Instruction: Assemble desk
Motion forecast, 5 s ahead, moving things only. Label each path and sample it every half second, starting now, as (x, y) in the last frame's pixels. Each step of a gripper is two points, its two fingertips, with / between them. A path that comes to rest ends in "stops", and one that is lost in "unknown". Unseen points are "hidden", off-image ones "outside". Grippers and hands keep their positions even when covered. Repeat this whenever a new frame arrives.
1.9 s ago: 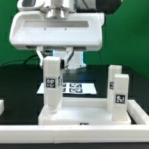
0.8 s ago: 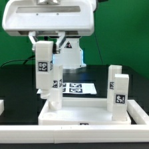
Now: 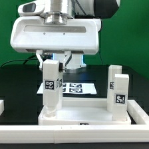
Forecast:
white desk leg: (51, 87) (50, 93) (50, 94) (50, 94) (50, 94) (50, 94) (50, 94) (51, 94) (53, 94) (57, 95) (58, 95)
white desk top with attached legs: (85, 112) (84, 112) (84, 112) (85, 112) (85, 112) (85, 112) (85, 112) (85, 112) (89, 112) (92, 112) (93, 112)
gripper: (46, 72)/(59, 72) (45, 77)/(57, 78) (45, 78)/(58, 80) (38, 78)/(65, 80) (37, 78)/(65, 80) (37, 73)/(65, 72) (40, 82)/(68, 81) (44, 86)/(63, 86) (48, 86)/(59, 87) (54, 87)/(59, 90) (57, 88)/(60, 90)

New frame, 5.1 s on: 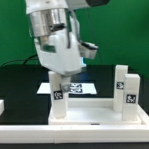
white desk leg: (58, 95) (60, 96) (60, 96) (61, 96) (61, 97) (61, 98) (62, 99) (62, 99) (62, 99) (61, 98) (61, 98)
gripper: (58, 87)/(65, 91) (51, 85)/(75, 86) (45, 88)/(74, 85) (54, 89)/(68, 88) (57, 88)/(68, 89) (63, 88)/(65, 91) (58, 87)/(67, 90) (47, 88)/(69, 89) (49, 92)/(78, 89) (54, 91)/(68, 90) (56, 90)/(66, 91)

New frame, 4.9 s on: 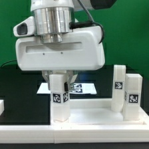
gripper: (55, 90)/(66, 90) (61, 90)/(63, 94) (60, 89)/(63, 96) (51, 89)/(72, 91) (46, 91)/(76, 87) (51, 91)/(71, 89) (55, 89)/(66, 90) (60, 89)/(63, 93) (64, 88)/(62, 93) (64, 88)/(59, 93) (72, 78)/(60, 86)

